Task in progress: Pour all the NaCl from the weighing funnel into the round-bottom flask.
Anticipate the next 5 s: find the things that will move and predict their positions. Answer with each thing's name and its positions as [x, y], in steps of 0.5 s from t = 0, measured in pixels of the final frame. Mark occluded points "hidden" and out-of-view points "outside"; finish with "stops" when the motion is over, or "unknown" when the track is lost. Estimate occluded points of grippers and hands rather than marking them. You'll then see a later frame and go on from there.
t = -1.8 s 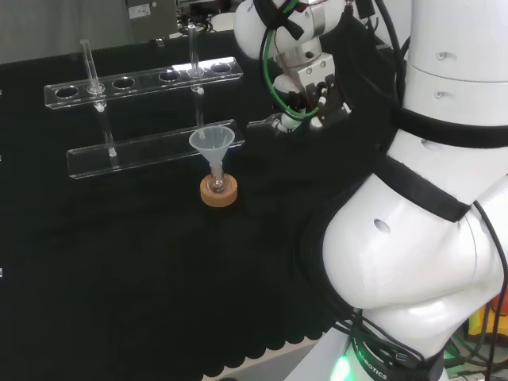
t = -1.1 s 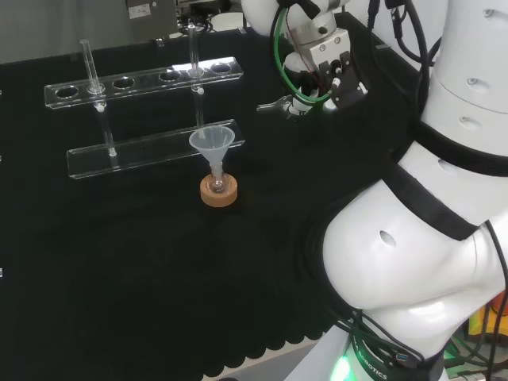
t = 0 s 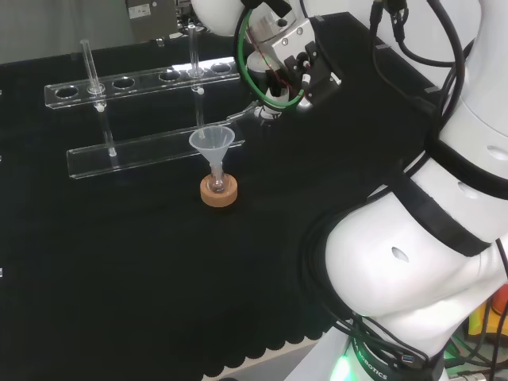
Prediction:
glass weighing funnel: [249, 112] [241, 118] [239, 119] [236, 120] [225, 104] [220, 99] hidden hidden hidden hidden hidden
robot's hand: [268, 110] [263, 114] [259, 113] [260, 112] [246, 97] [242, 89] [260, 109] [256, 111] [256, 110] [255, 107] [253, 103]

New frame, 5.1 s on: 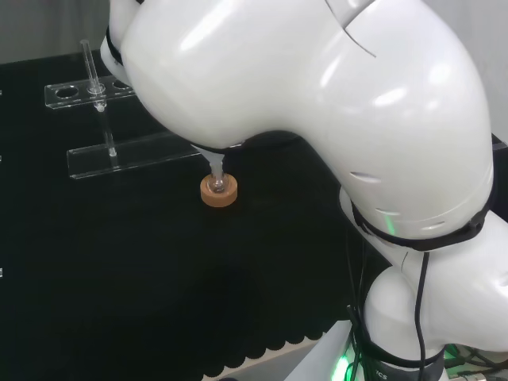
robot's hand: [253, 103] [254, 101] [255, 98] [253, 96] [251, 94] [247, 92] [245, 90] [243, 90] [239, 89] stops

